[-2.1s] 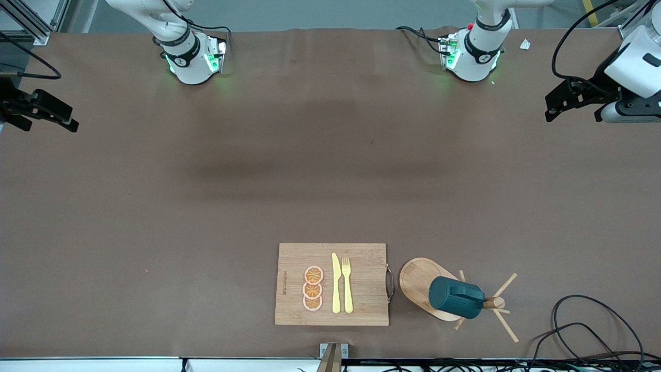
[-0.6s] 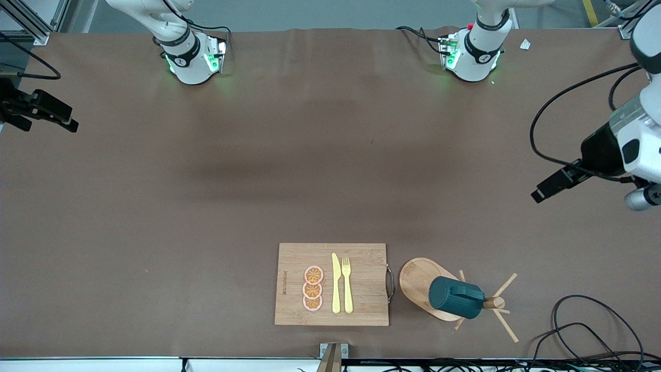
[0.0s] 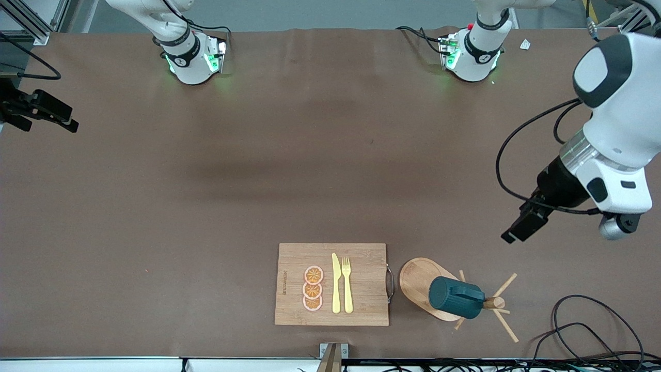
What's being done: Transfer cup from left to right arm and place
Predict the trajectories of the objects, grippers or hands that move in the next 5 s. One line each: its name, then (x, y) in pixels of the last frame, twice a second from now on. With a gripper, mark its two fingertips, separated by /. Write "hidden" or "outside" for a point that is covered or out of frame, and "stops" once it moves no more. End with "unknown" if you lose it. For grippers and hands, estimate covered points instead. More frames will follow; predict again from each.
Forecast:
dark teal cup: (455, 297) (455, 297) (455, 297) (455, 297) (455, 297) (455, 299) (455, 300) (452, 302) (421, 279) (381, 249) (342, 219)
robot's left gripper: (506, 237)/(523, 211) (500, 283)/(497, 249) (491, 306)/(481, 270) (478, 311)/(468, 276) (469, 314)/(459, 281) (463, 317)/(453, 284) (456, 316)/(447, 284) (453, 316)/(446, 288) (431, 306)/(427, 277) (372, 271)/(382, 249) (323, 222)/(346, 209)

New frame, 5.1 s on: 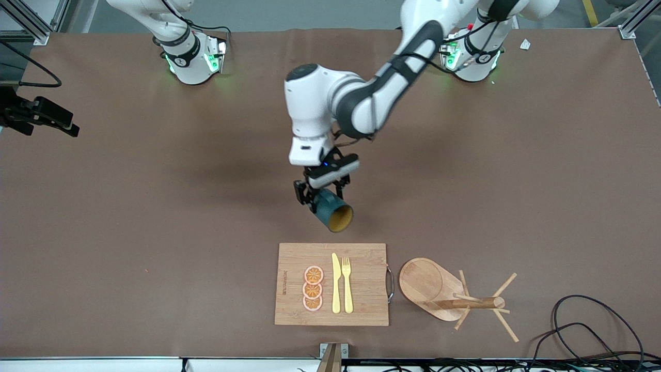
dark teal cup: (332, 211) (319, 193) (316, 192) stops
robot's left gripper: (313, 210)/(337, 199) (303, 194)/(327, 186) (303, 193)/(326, 186) (302, 186)/(324, 181) (306, 191)/(328, 186) (301, 188)/(326, 182) (280, 157)/(306, 151) (272, 132)/(301, 123) (321, 152)/(354, 135) (408, 185)/(443, 166) (476, 191)/(516, 177)
robot's right gripper: (34, 131)/(76, 133) (35, 132)/(78, 133) (35, 132)/(78, 133) (35, 132)/(78, 133) (35, 132)/(78, 133) (35, 132)/(77, 133) (35, 131)/(77, 133) (42, 129)/(84, 129) (84, 127)/(124, 125) (165, 122)/(202, 125) (222, 131)/(255, 140)

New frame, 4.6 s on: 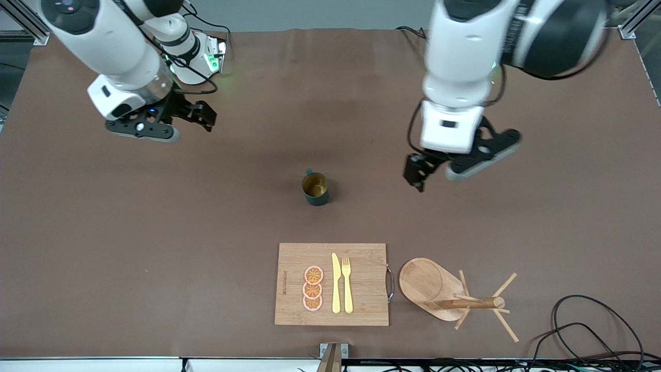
robot's left gripper: (420, 189)/(456, 169) (484, 188)/(524, 175) (540, 160)/(585, 155) (560, 139)/(605, 137) (559, 127)/(603, 124) stops
robot's right gripper: (173, 123)/(210, 128) (232, 134)/(265, 143) (262, 146)/(290, 159) (287, 158)/(313, 173) (304, 163)/(329, 178) (312, 174)/(336, 190) (312, 181)/(336, 197) (314, 186)/(337, 202) (319, 189)/(336, 201) (323, 193)/(331, 199) (325, 196)/(326, 196)

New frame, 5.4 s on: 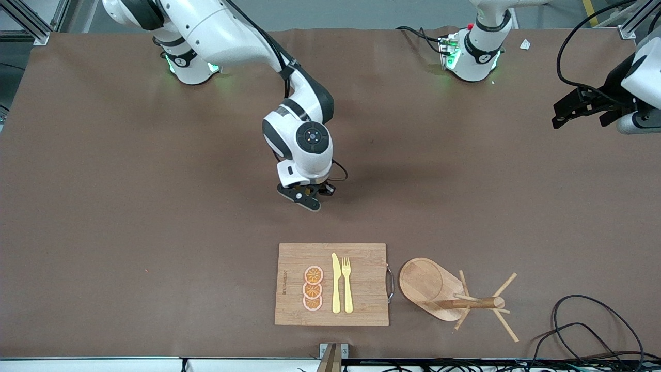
dark teal cup: (308, 189) (249, 179) (190, 169) (144, 171) (136, 179) (140, 185) (140, 188) (144, 187) stops
robot's right gripper: (314, 191)/(315, 192) (276, 183)/(277, 183) (206, 162)/(208, 162) (136, 167)/(137, 166) (146, 171)/(148, 171) (148, 180)/(149, 180) (145, 182)/(147, 182) (151, 181)/(152, 181) (147, 182)/(159, 179) (132, 186)/(160, 179) (106, 169)/(138, 164)

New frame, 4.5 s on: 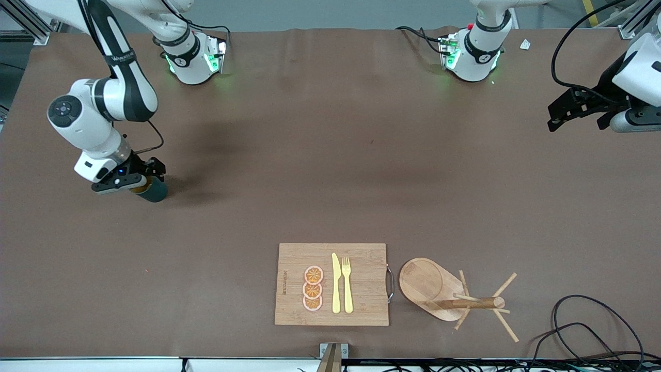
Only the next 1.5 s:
robot's right gripper: (131, 186)/(160, 179) (105, 169)/(136, 163) (58, 154)/(94, 151) (28, 136)/(70, 133)

